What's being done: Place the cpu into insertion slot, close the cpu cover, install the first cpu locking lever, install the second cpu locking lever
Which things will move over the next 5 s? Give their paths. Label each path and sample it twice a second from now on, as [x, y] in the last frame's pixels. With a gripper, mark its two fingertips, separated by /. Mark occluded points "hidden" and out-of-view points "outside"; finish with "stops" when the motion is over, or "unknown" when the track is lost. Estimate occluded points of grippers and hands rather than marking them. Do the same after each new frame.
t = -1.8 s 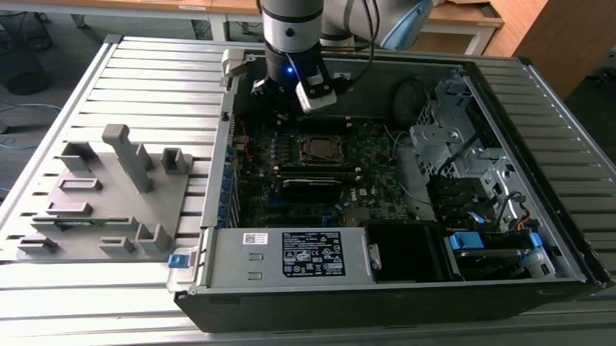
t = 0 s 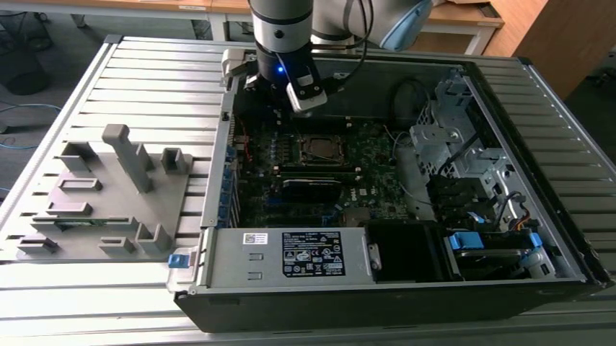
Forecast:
metal CPU locking lever: [294, 123] [294, 123] [294, 123] [294, 123] [294, 123] [295, 123] [298, 122] [300, 121] [307, 123] [317, 127] [317, 127]
gripper: [290, 124]/[290, 124] [288, 124]/[288, 124] [285, 121]/[285, 121] [285, 120]/[284, 120] [284, 116]/[284, 116] [287, 116]/[286, 116] [294, 116]/[294, 116] [299, 116]/[299, 116] [303, 116]/[303, 116] stops

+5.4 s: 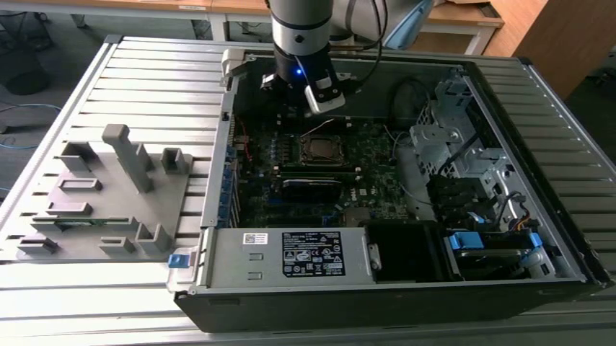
gripper: [304, 120]/[303, 120] [307, 121]/[306, 121] [309, 120]/[309, 120] [311, 121]/[311, 121] [312, 122]/[312, 122] [315, 123]/[314, 123] [318, 123]/[318, 123] stops

